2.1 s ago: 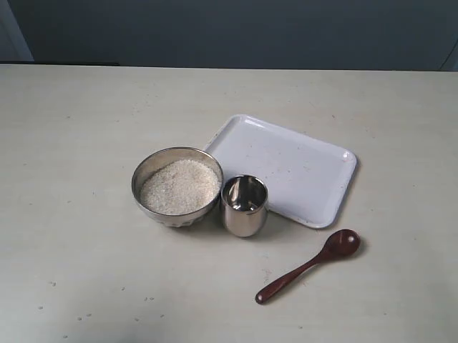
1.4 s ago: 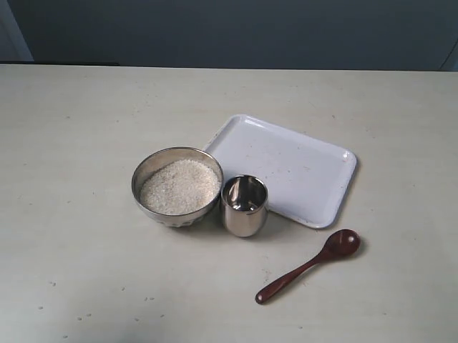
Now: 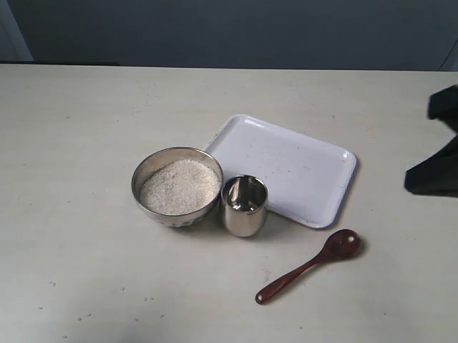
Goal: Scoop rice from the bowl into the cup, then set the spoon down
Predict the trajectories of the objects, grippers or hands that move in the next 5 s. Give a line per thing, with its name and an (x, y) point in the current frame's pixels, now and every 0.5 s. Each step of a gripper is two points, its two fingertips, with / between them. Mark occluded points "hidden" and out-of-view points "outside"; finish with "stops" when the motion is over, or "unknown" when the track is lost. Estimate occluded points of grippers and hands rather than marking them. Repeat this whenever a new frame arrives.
robot's right gripper: (402, 188)/(402, 188) (302, 260)/(302, 260) (269, 281)/(269, 281) (291, 304)/(291, 304) (268, 295)/(268, 295) (239, 283)/(281, 305) (232, 266)/(272, 290) (232, 276)/(271, 302) (258, 282)/(299, 310) (262, 256)/(299, 285) (270, 262)/(308, 290)

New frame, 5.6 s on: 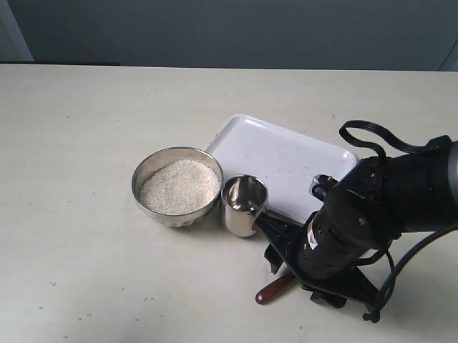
dark red wooden spoon: (314, 262) (312, 264) (309, 267) (315, 273) (331, 287) (322, 250) (307, 201) (282, 161) (235, 161) (213, 170) (208, 179)
white rectangular tray: (280, 170) (276, 168) (273, 165) stops
robot's right gripper: (274, 270)/(311, 297) (289, 283)/(299, 290) (293, 291)/(304, 295) (295, 294)/(306, 298) (320, 326)/(332, 328) (361, 315)/(375, 312) (346, 210)/(355, 202) (295, 181)/(300, 171) (257, 167)/(258, 155) (248, 164)/(247, 154) (242, 173)/(239, 163)

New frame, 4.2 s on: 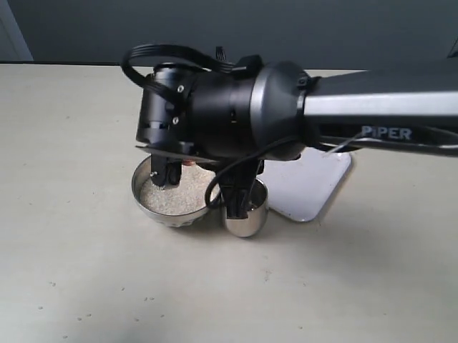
dark red wooden spoon: (218, 161) (209, 176) (207, 180) (200, 177) (197, 173) (198, 174) (199, 177) (198, 177) (194, 177) (196, 177) (197, 175)
robot's right gripper: (256, 163)/(256, 152) (243, 172)/(241, 161) (242, 175)/(239, 165) (239, 184)/(237, 174) (226, 181)/(224, 171) (232, 170)/(230, 160) (232, 179)/(230, 169) (232, 181)/(229, 171) (227, 183)/(224, 173) (223, 178)/(221, 169) (221, 183)/(219, 173)

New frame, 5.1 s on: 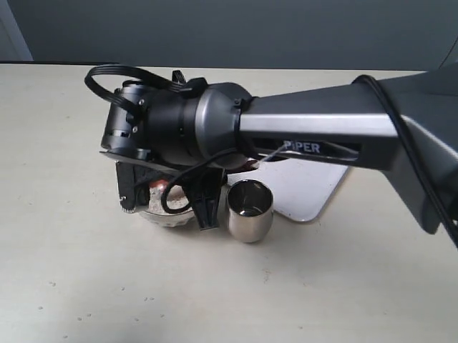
dark red wooden spoon: (198, 175) (206, 164) (218, 152) (233, 149) (297, 192) (315, 195) (308, 188) (302, 185) (301, 189) (303, 190) (308, 165)
robot's right gripper: (219, 179)/(218, 169) (229, 172)/(228, 162) (240, 164)/(241, 154) (254, 165)/(256, 155) (318, 207)/(319, 195) (346, 213)/(348, 201) (329, 199)/(331, 188) (322, 198)/(323, 186) (325, 196)/(326, 184) (327, 200)/(328, 187) (327, 186)/(333, 175)

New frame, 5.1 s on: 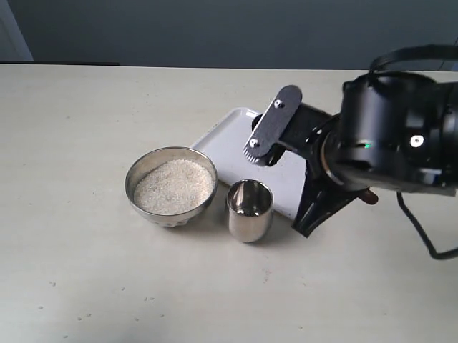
dark red wooden spoon: (309, 159) (322, 111) (312, 120) (301, 128) (291, 137) (285, 154) (293, 160) stops
robot's right gripper: (327, 180)/(333, 170) (333, 138)/(342, 131) (328, 156)/(335, 151) (303, 153)/(310, 149) (296, 163)/(303, 160) (283, 175)/(290, 171) (279, 177)/(295, 167) (314, 150)/(314, 150) (415, 93)/(415, 93) outside outside

